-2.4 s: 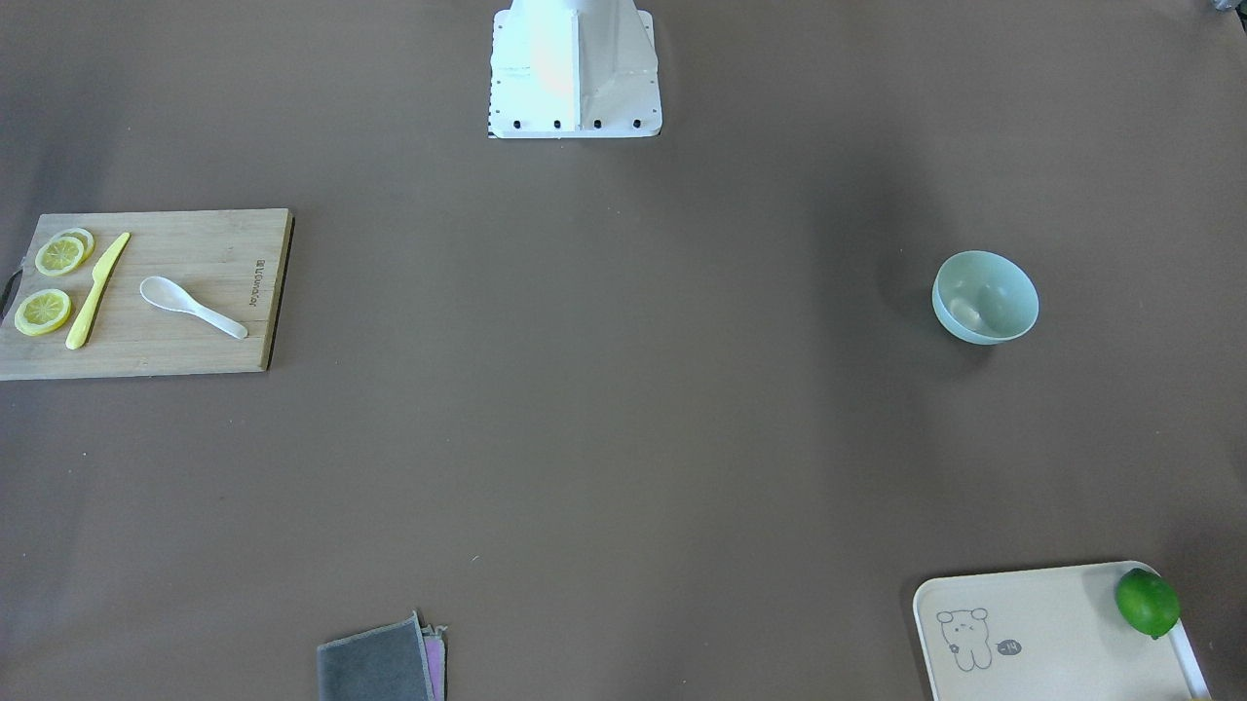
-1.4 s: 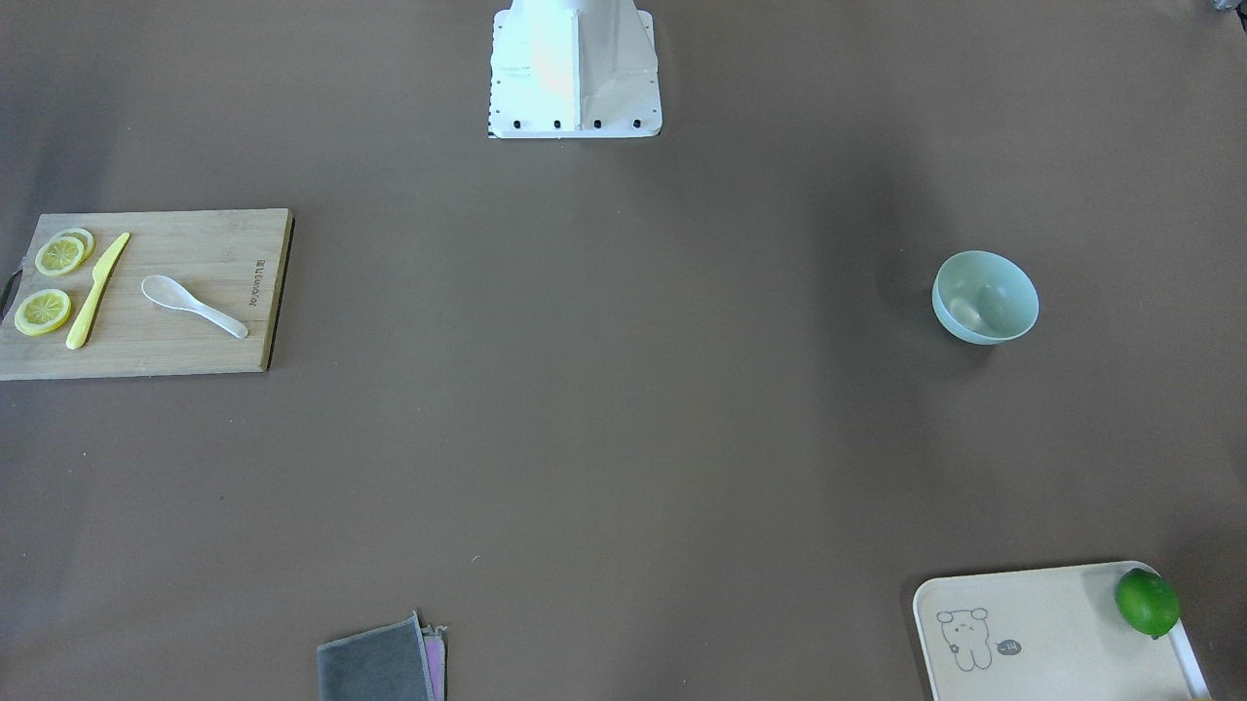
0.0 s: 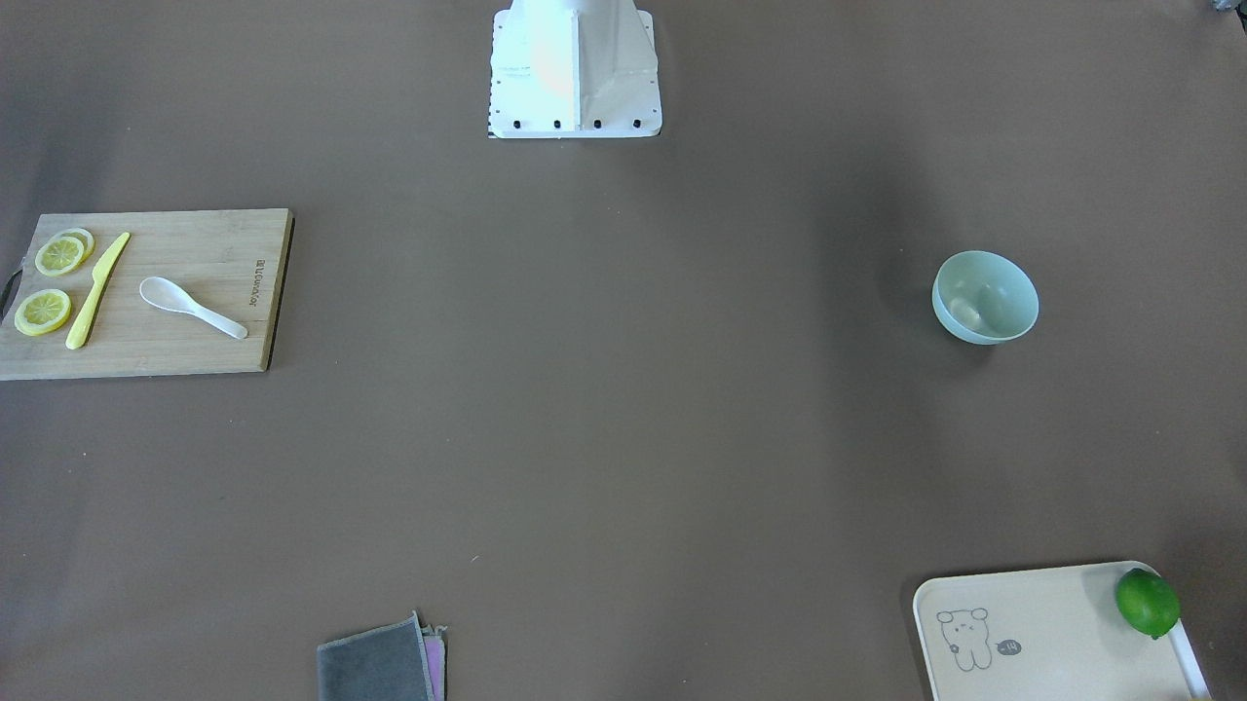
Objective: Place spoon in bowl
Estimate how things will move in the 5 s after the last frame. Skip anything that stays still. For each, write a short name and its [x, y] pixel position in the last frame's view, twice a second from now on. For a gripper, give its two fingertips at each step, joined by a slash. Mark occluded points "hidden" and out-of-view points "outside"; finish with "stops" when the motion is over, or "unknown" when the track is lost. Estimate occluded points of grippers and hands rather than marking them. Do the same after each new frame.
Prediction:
light green bowl: [986, 298] [986, 298] [986, 298] [986, 298] [985, 298] [982, 297] [978, 296] [913, 310] [842, 326] [750, 329] [650, 326]
robot's left gripper: outside outside outside/[1215, 284] [1177, 326]/[1109, 306] [1083, 333]/[1025, 314] [1043, 324]/[990, 306] [1021, 317]/[1004, 311] [1003, 304]/[1001, 303] [925, 331]/[923, 330] [722, 334]/[719, 334] [617, 322]/[614, 322]

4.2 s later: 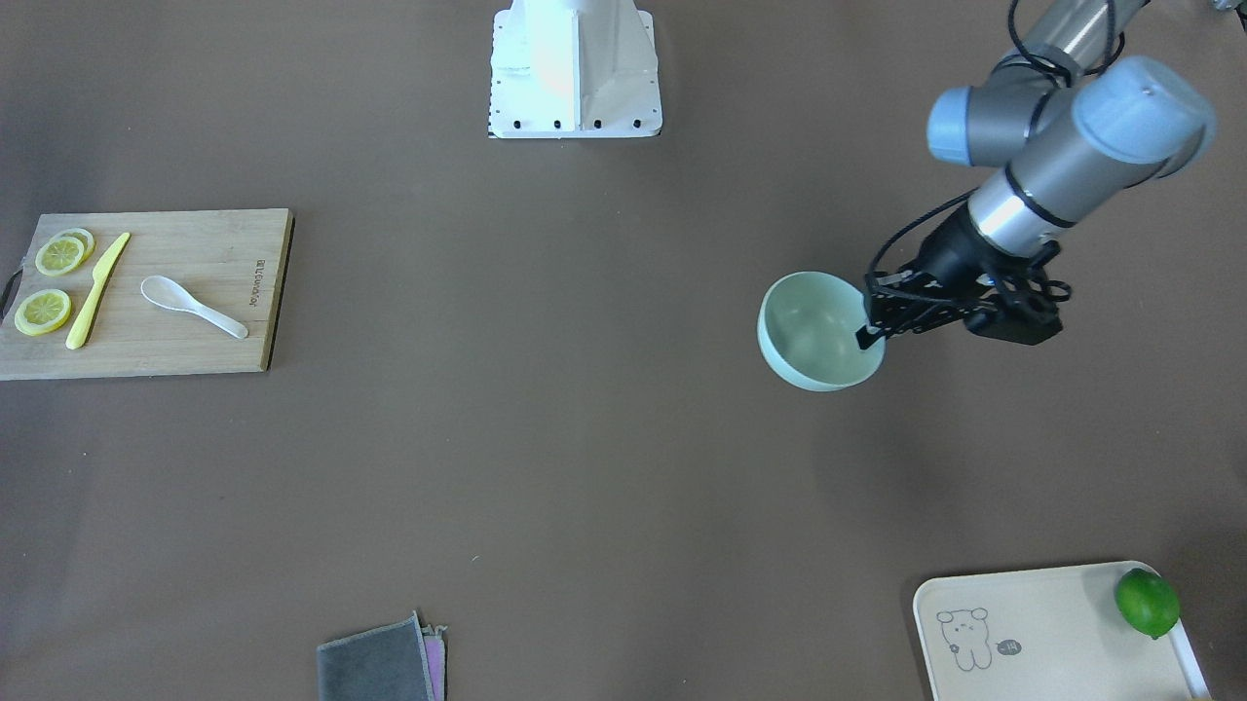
light green bowl: [820, 331] [719, 328] [619, 325] [571, 324] stops
robot's left gripper: [867, 341]/[864, 341] [671, 327]/[668, 327] [615, 323]/[612, 323] [624, 325]/[619, 325] [675, 306]/[612, 299] [780, 319]/[705, 309] [829, 334]/[753, 326] stops
robot's right gripper: outside outside outside outside outside [74, 227]/outside [200, 257]/[129, 309] [219, 277]/[161, 329] [217, 302]/[162, 353] [220, 296]/[166, 347] [231, 293]/[178, 342]

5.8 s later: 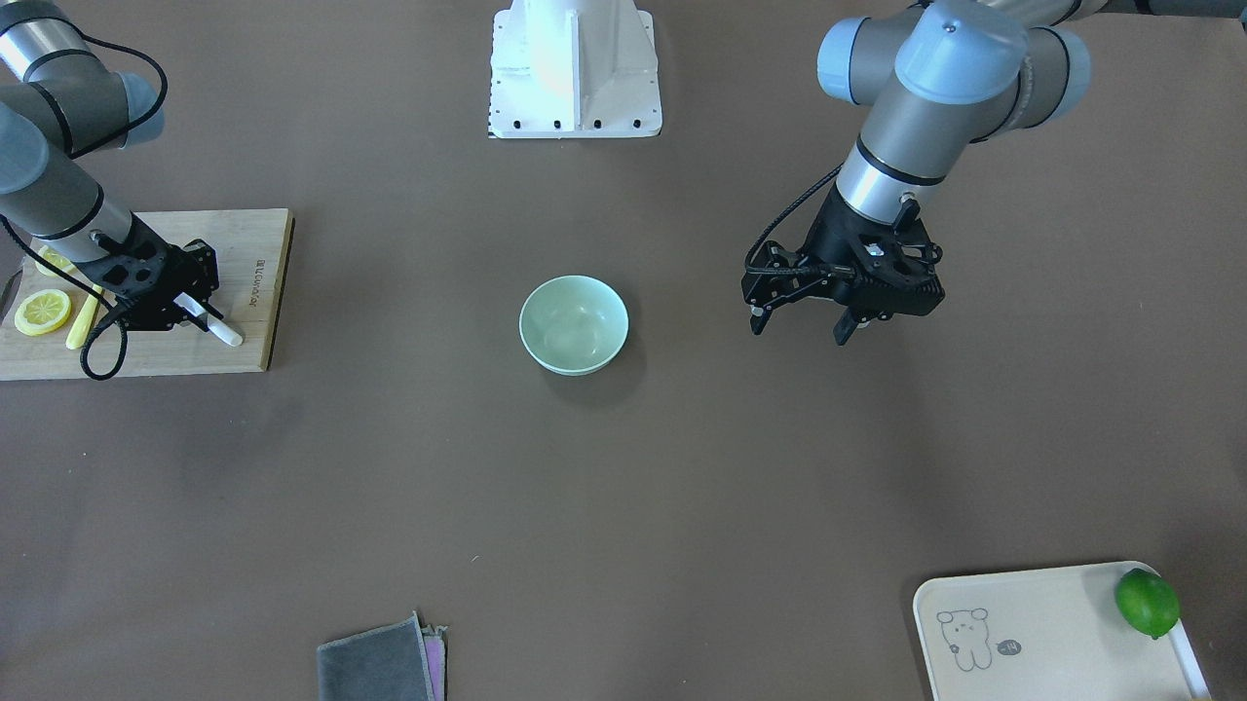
white spoon: [191, 308] [180, 264] [240, 243] [362, 277] [497, 324] [539, 335] [563, 340] [575, 349] stops
robot's left gripper: [835, 339]/[759, 329] [835, 338]/[759, 328] [873, 345]/[796, 333] [1004, 354]/[924, 339] [1046, 360]/[964, 345] [1050, 372]/[968, 358] [1049, 385]/[967, 371] [1045, 392]/[963, 379] [1049, 393]/[967, 380] [1133, 397]/[1046, 387] [1243, 366]/[1157, 354]
robot's right gripper: [221, 316]/[207, 329] [213, 281]/[202, 291] [259, 252]/[244, 259] [392, 278]/[377, 283] [522, 334]/[508, 337] [573, 353]/[559, 356] [580, 358]/[566, 361] [587, 357]/[574, 359] [594, 365]/[547, 375] [453, 400]/[373, 416] [187, 373]/[101, 388]

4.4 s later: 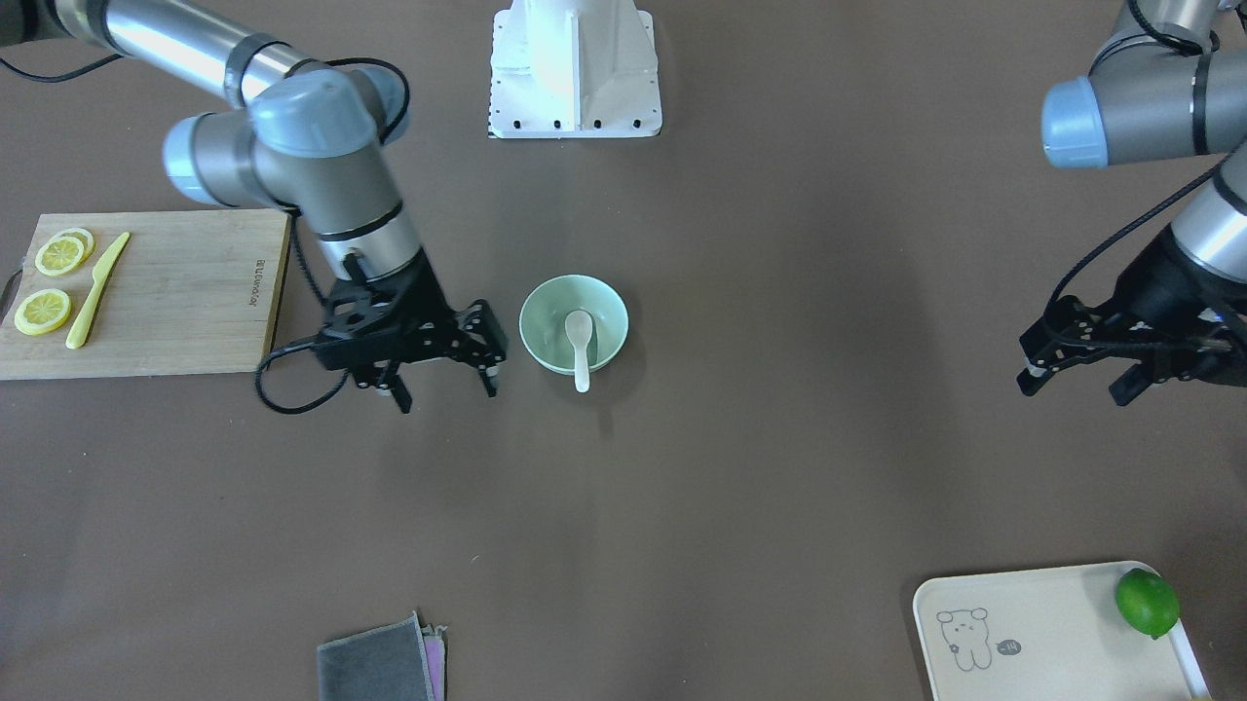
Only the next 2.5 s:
robot's left gripper: [1111, 397]/[1026, 387] [1231, 369]/[1144, 356] outside/[1213, 355] outside outside outside
robot's right gripper: [490, 396]/[411, 411] [220, 376]/[135, 393] outside outside outside outside

